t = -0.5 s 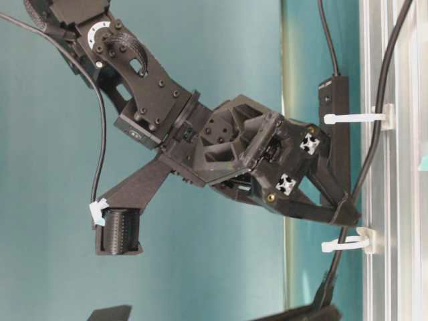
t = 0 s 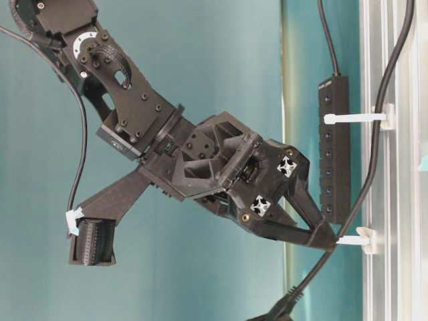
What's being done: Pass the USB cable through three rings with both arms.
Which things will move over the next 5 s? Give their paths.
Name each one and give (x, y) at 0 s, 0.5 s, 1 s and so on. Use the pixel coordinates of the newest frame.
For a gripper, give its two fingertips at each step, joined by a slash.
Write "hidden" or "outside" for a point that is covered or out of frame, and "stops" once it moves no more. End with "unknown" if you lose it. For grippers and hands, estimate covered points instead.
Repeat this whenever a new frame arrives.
black USB cable: (372, 167) (369, 167) (366, 167) (364, 167) (364, 169) (367, 168) (372, 165) (373, 159) (371, 155) (366, 158) (362, 159)
right gripper: (337, 245)/(298, 226) (329, 269)/(292, 250) (321, 294)/(286, 274) (313, 319)/(280, 298) (296, 314)/(292, 310) (304, 310)/(299, 306) (334, 303)/(327, 300) (377, 302)/(368, 299) (386, 320)/(376, 318) outside outside

